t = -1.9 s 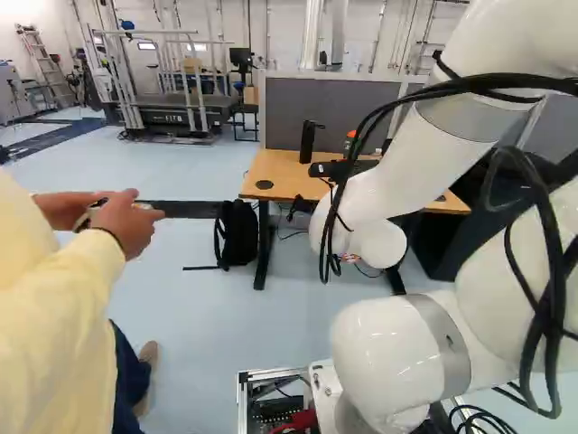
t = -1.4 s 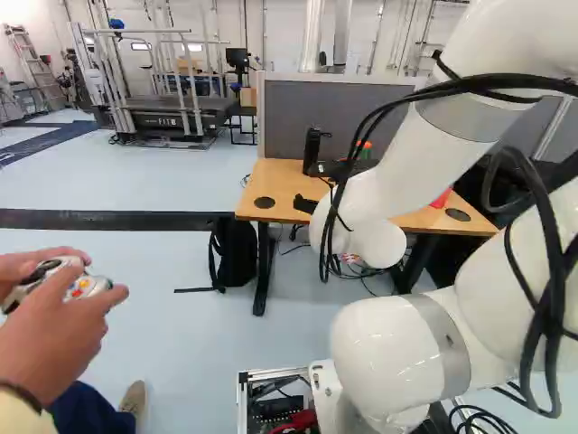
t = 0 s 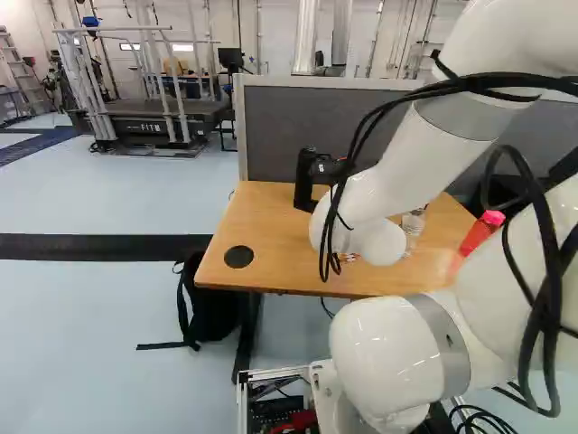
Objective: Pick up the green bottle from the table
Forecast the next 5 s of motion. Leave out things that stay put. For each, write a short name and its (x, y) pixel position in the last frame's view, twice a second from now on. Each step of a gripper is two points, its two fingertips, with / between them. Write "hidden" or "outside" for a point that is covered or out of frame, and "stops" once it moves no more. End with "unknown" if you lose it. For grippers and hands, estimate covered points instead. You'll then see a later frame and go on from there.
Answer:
green bottle with orange cap: hidden hidden (368, 190) (368, 190) (368, 190) (368, 190) (368, 190) (367, 189) (366, 187) (365, 183) (368, 174)
robot's right gripper: (300, 196)/(339, 194) (301, 195)/(340, 195) (305, 188)/(344, 194) (328, 188)/(369, 194) (328, 188)/(367, 185) (345, 186)/(383, 191) (343, 180)/(378, 186) (345, 174)/(378, 181) (354, 174)/(378, 179) (360, 171)/(376, 175) (362, 162)/(379, 166)

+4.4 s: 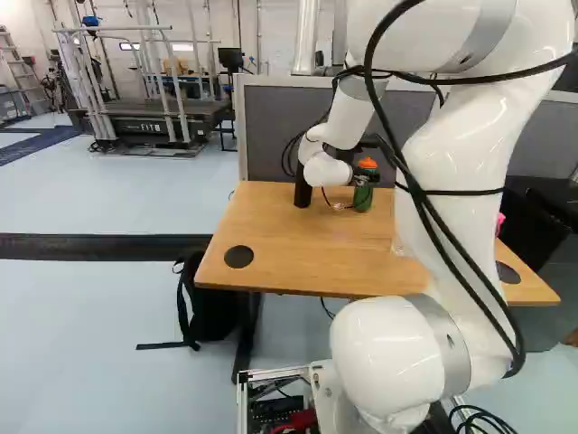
green bottle with orange cap: (365, 184) (367, 175) (374, 169) (380, 161) (383, 156) (385, 157) (385, 158) (383, 159) (377, 160) (373, 162) hidden
robot's right gripper: (359, 173)/(375, 176) (361, 164)/(378, 168) (368, 157)/(386, 161) (374, 149)/(392, 154) (377, 143)/(395, 149) (379, 144)/(398, 150) (379, 144)/(398, 150) (377, 145)/(396, 150) (370, 146)/(389, 151) (358, 151)/(377, 155) (341, 161)/(360, 164)

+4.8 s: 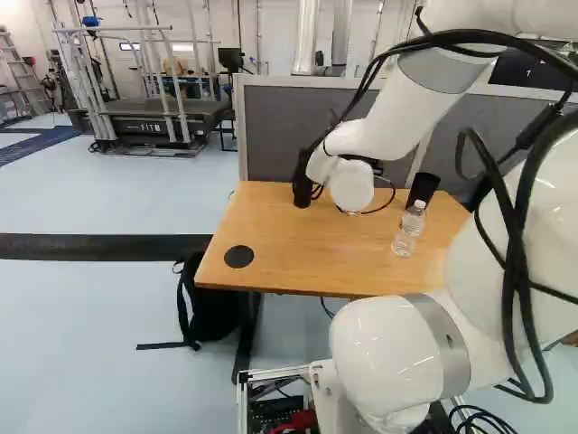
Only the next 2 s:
green bottle with orange cap: hidden hidden (328, 197) (322, 206) (319, 210)
robot's right gripper: (348, 156)/(367, 159) (331, 169)/(350, 171) (318, 182)/(337, 182) (311, 191)/(330, 190) (308, 195)/(327, 194)

